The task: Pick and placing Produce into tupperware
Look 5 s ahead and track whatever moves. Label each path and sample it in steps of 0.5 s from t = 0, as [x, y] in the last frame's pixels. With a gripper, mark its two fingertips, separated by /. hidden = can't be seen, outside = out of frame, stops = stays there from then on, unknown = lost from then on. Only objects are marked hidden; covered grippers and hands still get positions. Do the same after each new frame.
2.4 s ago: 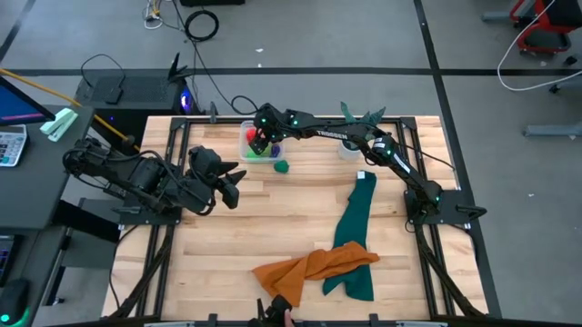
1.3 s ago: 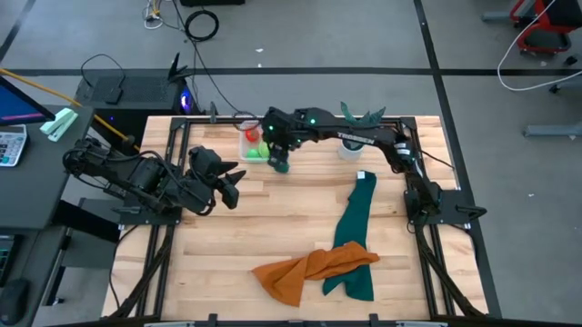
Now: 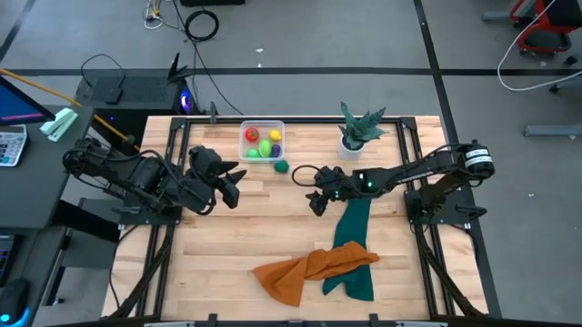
robot's right gripper: [306, 195]/[313, 187] [298, 194]/[303, 183] [284, 189]/[291, 174] [278, 181]/[288, 164] [281, 174]/[291, 159] [280, 174]/[291, 159] [278, 173]/[289, 159] [277, 174]/[289, 161] [271, 175]/[282, 161] stops

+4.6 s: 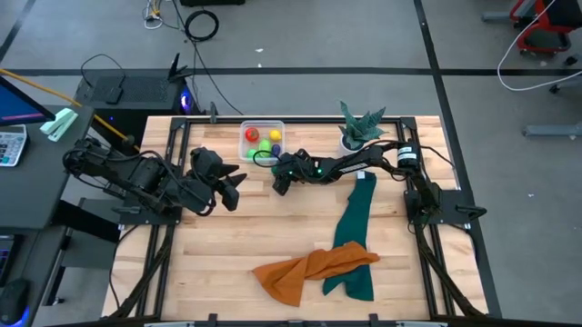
dark green toy vegetable: [278, 169] [277, 172] [270, 178] [260, 169] [254, 146] [251, 139] [252, 139] stops
robot's right gripper: [274, 175]/[283, 165] [275, 175]/[282, 166] [269, 186]/[275, 177] [252, 178]/[257, 167] [253, 152]/[260, 143] [249, 142]/[256, 133] [249, 144]/[255, 134] [255, 140]/[261, 131] [256, 139]/[262, 131] [256, 145]/[263, 136] [256, 147]/[263, 138]

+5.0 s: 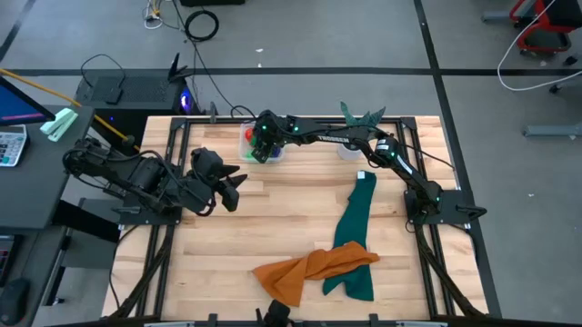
robot's left gripper: [240, 168]/[247, 175] [240, 168]/[247, 175] [240, 168]/[247, 175] [241, 167]/[248, 175] [243, 163]/[250, 171] [250, 153]/[257, 161] [269, 160]/[277, 167] stops
robot's right gripper: [256, 147]/[263, 138] [255, 144]/[262, 134] [280, 152]/[283, 145] [301, 170]/[301, 166] [335, 186]/[335, 184] [359, 186]/[359, 186] [364, 184]/[364, 184] [372, 185]/[372, 185] [369, 187]/[369, 187] [367, 191]/[367, 191] [374, 191]/[374, 191]

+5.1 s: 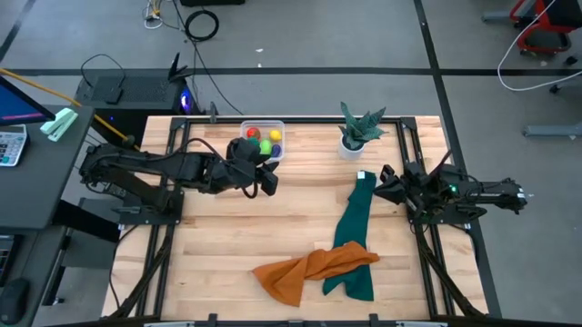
robot's left gripper: [270, 156]/[278, 162] [270, 156]/[278, 162] [270, 156]/[278, 162] [259, 149]/[267, 155] [229, 133]/[237, 140] [212, 136]/[219, 144] [223, 160]/[226, 168] [226, 170]/[227, 175] [230, 171]/[230, 172] [218, 165]/[218, 165] [216, 166]/[216, 166]
robot's right gripper: [373, 192]/[373, 192] [364, 189]/[364, 189] stops

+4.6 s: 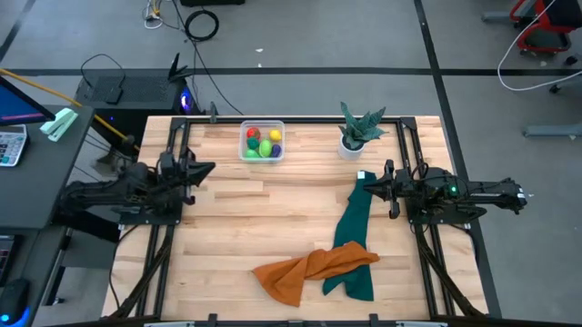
robot's left gripper: [216, 164]/[216, 165] [216, 165]/[216, 165] [216, 166]/[216, 167] [220, 169]/[220, 170] [224, 174]/[225, 175] stops

